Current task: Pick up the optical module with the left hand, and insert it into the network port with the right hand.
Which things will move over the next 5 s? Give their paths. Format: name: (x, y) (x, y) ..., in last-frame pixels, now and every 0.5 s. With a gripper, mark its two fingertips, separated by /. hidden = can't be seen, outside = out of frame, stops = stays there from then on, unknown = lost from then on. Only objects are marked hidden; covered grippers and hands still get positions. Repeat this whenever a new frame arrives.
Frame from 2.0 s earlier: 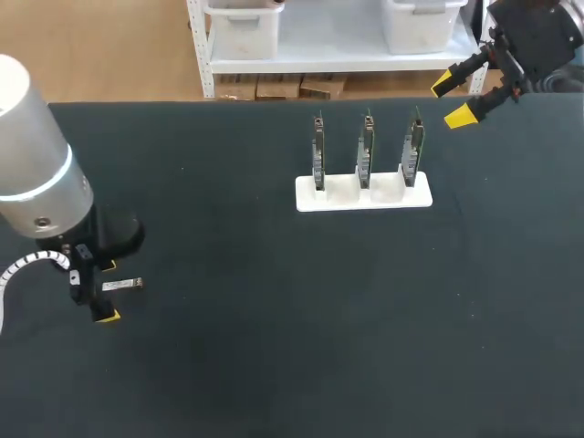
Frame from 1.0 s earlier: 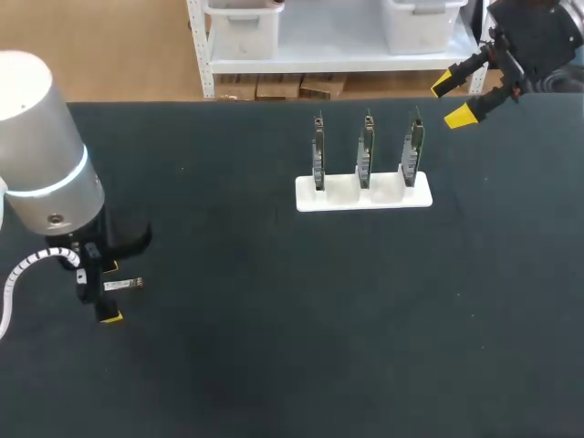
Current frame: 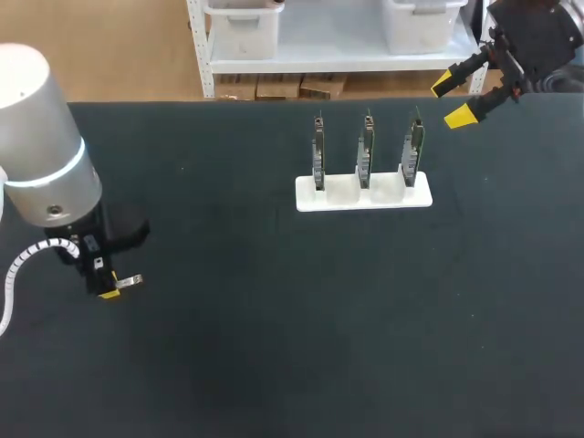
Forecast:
small silver optical module: (123, 283) (131, 239) (158, 201) (184, 163) (209, 129) (227, 106) (279, 76) (336, 50) (379, 52) (413, 53) (413, 57)
robot's left gripper: (112, 287)/(112, 293) (120, 246)/(121, 252) (115, 197)/(116, 204) (112, 199)/(113, 206) (215, 125)/(216, 133) (227, 109)/(227, 117) (260, 82)/(261, 90) (338, 56)/(338, 64) (387, 54)/(388, 61) (408, 66)/(409, 73) (406, 66)/(407, 72)

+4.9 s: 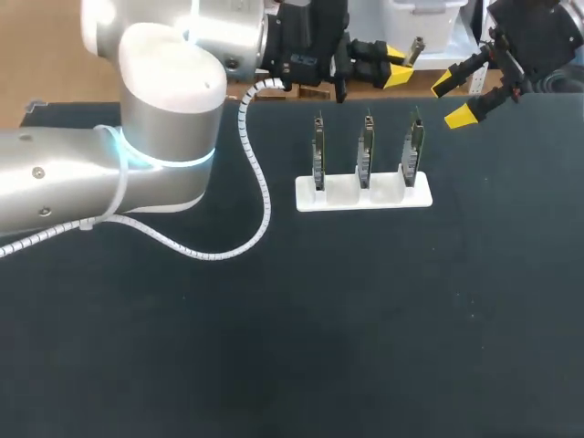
small silver optical module: (412, 56) (415, 61) (428, 69) (442, 77) (437, 80) (435, 86) (431, 87) (432, 90) stops
robot's left gripper: (406, 65)/(407, 72) (409, 74)/(412, 79) (428, 81)/(430, 87) (436, 87)/(438, 93) (432, 90)/(435, 95) (430, 96)/(432, 101) (425, 97)/(427, 102) (426, 100)/(428, 105) (426, 104)/(428, 109) stops

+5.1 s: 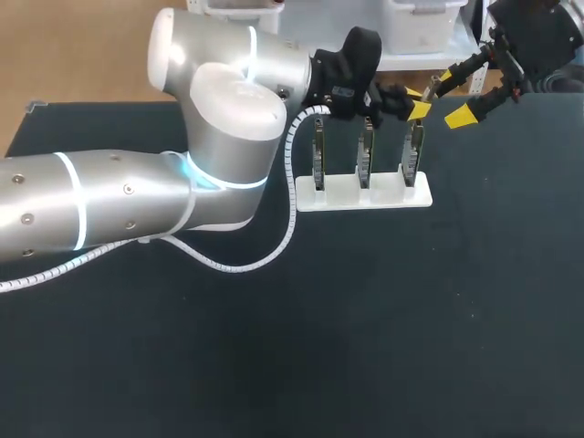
robot's left gripper: (422, 104)/(425, 108) (425, 102)/(427, 107) (424, 102)/(427, 107) (424, 102)/(427, 107) (424, 102)/(427, 107) (424, 102)/(427, 107) (424, 102)/(427, 107) (424, 102)/(427, 107) (424, 102)/(426, 107) (423, 99)/(428, 109) (418, 88)/(434, 121)
robot's right gripper: (447, 121)/(435, 93) (447, 121)/(435, 93) (447, 121)/(435, 93) (447, 121)/(435, 93) (464, 109)/(451, 78) (453, 99)/(436, 65) (441, 101)/(422, 69) (438, 98)/(422, 72) (431, 89)/(428, 84) stops

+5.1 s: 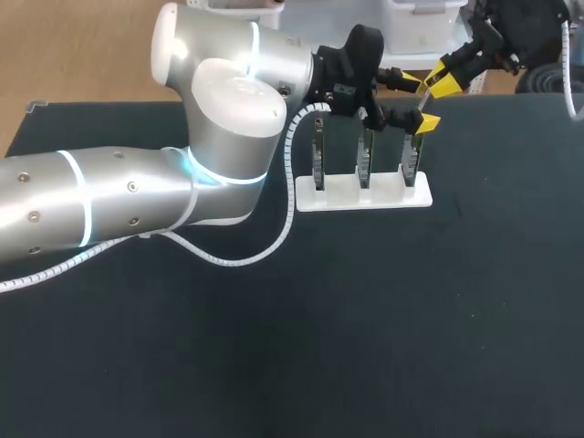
robot's left gripper: (418, 88)/(434, 122) (411, 79)/(424, 117) (396, 85)/(407, 120) (397, 93)/(409, 126) stops

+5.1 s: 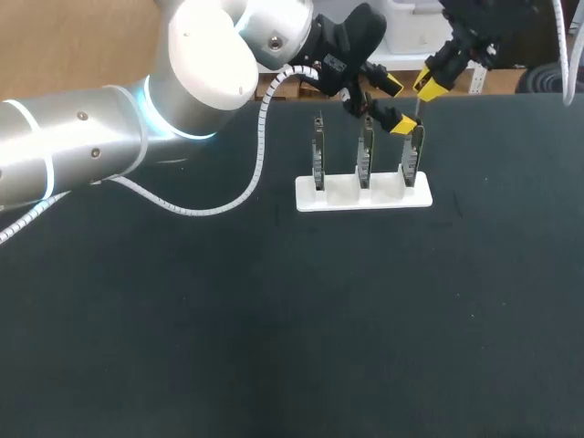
small silver optical module: (420, 98) (421, 104) (421, 106) (422, 105) (422, 108) (421, 110) stops
robot's right gripper: (421, 96)/(418, 91) (421, 100)/(419, 95) (420, 102)/(418, 97) (421, 102)/(419, 97) (422, 104)/(420, 99) (421, 107)/(419, 102) (421, 108)/(419, 103) (425, 114)/(416, 87) (450, 110)/(440, 78) (455, 98)/(450, 86) (441, 80)/(441, 80)

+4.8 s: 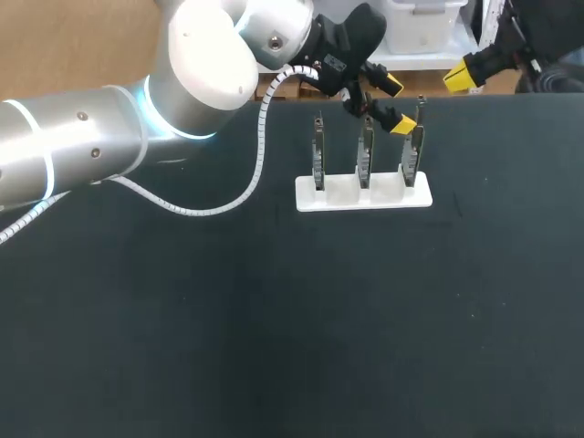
small silver optical module: (420, 112) (420, 112) (419, 114) (419, 116) (418, 120) (417, 124) (417, 125) (417, 125) (417, 126) stops
robot's right gripper: (446, 84)/(446, 83) (429, 81)/(429, 81) (420, 90)/(420, 90) (418, 96)/(418, 96) (417, 101)/(417, 100) (416, 104)/(416, 103) (417, 95)/(417, 94) (417, 103)/(417, 102) (417, 106)/(417, 106) (415, 109)/(415, 109) (414, 112)/(414, 111)

